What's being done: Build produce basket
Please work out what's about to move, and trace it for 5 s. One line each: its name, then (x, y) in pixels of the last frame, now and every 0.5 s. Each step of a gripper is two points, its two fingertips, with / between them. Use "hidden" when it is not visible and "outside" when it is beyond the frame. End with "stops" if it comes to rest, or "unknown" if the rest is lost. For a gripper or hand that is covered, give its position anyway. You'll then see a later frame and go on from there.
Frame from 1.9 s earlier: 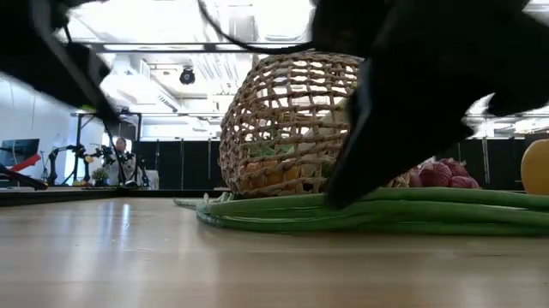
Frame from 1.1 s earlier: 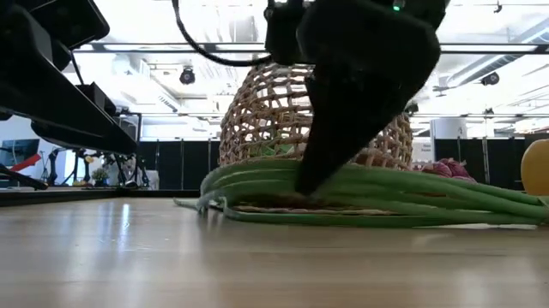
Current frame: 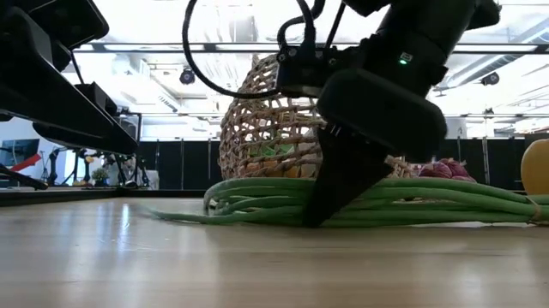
bunch of green onions: (366, 203) (329, 92) (289, 18) (285, 16) (302, 56) (322, 43) (328, 94) (322, 122) (335, 103) (345, 101) (332, 116)
robot's right gripper: (303, 252)/(304, 251) (281, 60)/(281, 60) outside outside (303, 18)/(303, 19) outside (325, 45)/(326, 45) (310, 71)/(311, 72) (359, 39)/(360, 39) (350, 59)/(351, 59) (325, 56)/(326, 56)

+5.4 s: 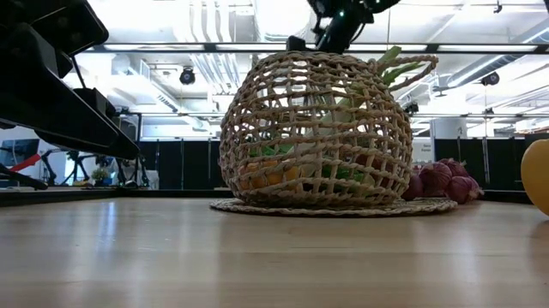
bunch of green onions: (322, 128) (315, 133) (313, 149) stops
robot's left gripper: (132, 152)/(112, 142) (132, 152)/(112, 141) (132, 152)/(112, 141) (132, 152)/(112, 141) (132, 152)/(112, 141) (133, 151)/(112, 140) (135, 151)/(115, 142) (135, 151)/(115, 141) (135, 151)/(115, 141) (136, 150)/(115, 140) (140, 145)/(122, 134)
robot's right gripper: (314, 84)/(315, 84) (307, 88)/(308, 89) (318, 119)/(321, 119) (318, 112)/(330, 114) (332, 26)/(341, 28) (499, 12)/(495, 25) outside outside outside outside/(434, 29) outside

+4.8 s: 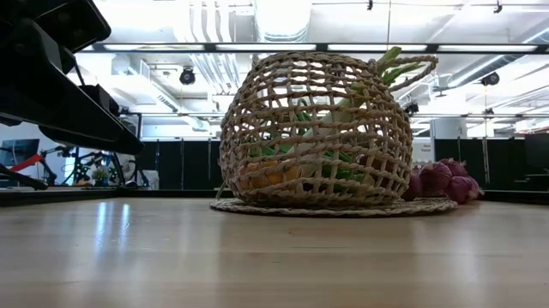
bunch of green onions: (313, 151) (312, 152) (312, 153) (309, 154) (307, 155) (306, 154) (306, 153) (299, 152) (282, 152) (265, 152) (262, 152)
round yellow fruit: hidden hidden (272, 111) (264, 131) (257, 153) (258, 158) (259, 163) (246, 167) (213, 168) (181, 169) (174, 169)
woven basket: (316, 130) (315, 131) (314, 131) (312, 133) (310, 133) (310, 132) (310, 131) (299, 130) (272, 131) (244, 131) (238, 131)
round woven mat: (333, 206) (333, 206) (333, 206) (332, 207) (330, 207) (330, 207) (330, 207) (318, 207) (286, 206) (254, 205) (248, 205)
robot's left gripper: (137, 148)/(117, 137) (142, 145)/(125, 135) (143, 146)/(125, 136) (142, 147)/(125, 136) (142, 147)/(125, 136) (142, 147)/(125, 136) (143, 146)/(125, 137) (144, 145)/(125, 137) (148, 134)/(131, 122) stops
robot's right gripper: outside outside (283, 90)/(296, 102) (269, 122)/(279, 133) (271, 78)/(280, 98) outside/(342, 7) (475, 100)/(460, 99) (418, 203)/(419, 202) (342, 222)/(342, 222) (286, 135)/(286, 135) (418, 96)/(418, 95)

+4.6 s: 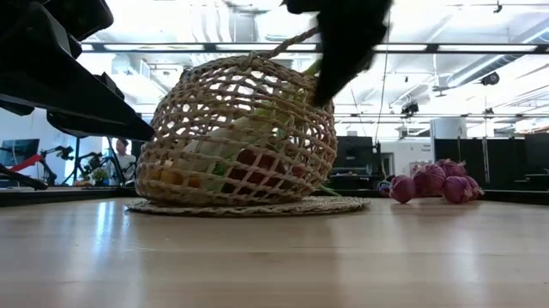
string of red onions: (434, 182) (434, 182) (434, 182) (434, 182) (436, 182) (434, 182) (419, 153) (401, 117) (383, 80) (341, 77) (293, 83)
robot's left gripper: (148, 133)/(129, 120) (147, 134)/(129, 122) (151, 136)/(134, 125) (167, 139)/(157, 129) (167, 141)/(157, 132) (172, 142)/(164, 133) stops
robot's right gripper: (313, 125)/(313, 125) (422, 90)/(424, 86) (409, 141)/(418, 140) (389, 184)/(397, 182) (376, 195)/(380, 189) (374, 186)/(379, 181) (384, 200)/(385, 198) (379, 153)/(379, 153) (379, 27)/(379, 27) outside outside

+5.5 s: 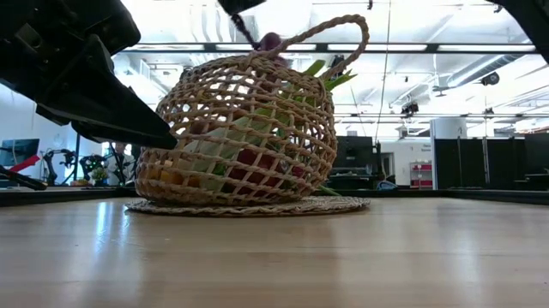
bunch of green onions: (262, 152) (263, 153) (263, 153) (268, 153) (285, 151) (302, 149) (324, 147) (340, 146) (339, 145) (339, 145) (348, 143)
round yellow fruit: (174, 169) (174, 169) (174, 169) (177, 169) (193, 169) (209, 169) (227, 171) (224, 173) (216, 174) (217, 174) hidden
string of red onions: (244, 88) (246, 96) (248, 105) (251, 111) (265, 110) (278, 108) (294, 108) (297, 109) (292, 107) (292, 106) (304, 101)
woven basket: (238, 131) (238, 131) (238, 131) (242, 130) (260, 128) (277, 126) (298, 124) (299, 125) (291, 125) stops
round woven mat: (248, 205) (248, 205) (248, 205) (252, 206) (270, 206) (289, 207) (311, 208) (309, 208) (299, 209) (299, 209) (289, 206)
robot's left gripper: (172, 143)/(165, 134) (168, 144)/(159, 134) (167, 144)/(157, 134) (167, 143)/(157, 133) (131, 128)/(119, 116) (124, 201)/(130, 205) (196, 190)/(203, 195) (172, 199)/(180, 205) (170, 166)/(176, 166) (189, 189)/(195, 187) (194, 191)/(202, 196)
robot's right gripper: (241, 9)/(242, 9) (231, 46)/(231, 46) (250, 72)/(256, 71) (270, 23)/(277, 25) (259, 51)/(262, 55) (268, 61)/(267, 71) (318, 50)/(316, 61) (339, 13)/(337, 24) (411, 12)/(414, 18) (418, 159)/(423, 158) (408, 238)/(409, 237)

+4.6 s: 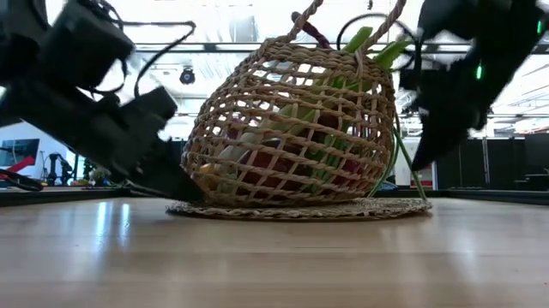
bunch of green onions: (339, 145) (350, 142) (365, 139) stops
string of red onions: (293, 106) (307, 99) (317, 91) stops
round woven mat: (299, 209) (287, 205) (291, 207) stops
robot's left gripper: (193, 196)/(200, 196) (193, 183)/(201, 188) (170, 136)/(174, 137) (171, 85)/(169, 73) (178, 73)/(176, 59) (177, 80)/(175, 66) (162, 77)/(162, 76) (136, 64)/(136, 64) (134, 81)/(134, 81) (135, 85)/(135, 85) (137, 85)/(137, 85)
robot's right gripper: (409, 182)/(414, 180) (387, 235)/(388, 235) (375, 120)/(376, 121) outside (491, 59)/(490, 60) (463, 42)/(462, 43) (449, 71)/(448, 71) (440, 103)/(439, 104) (427, 109)/(426, 110) (426, 114)/(426, 114) (425, 120)/(424, 121)

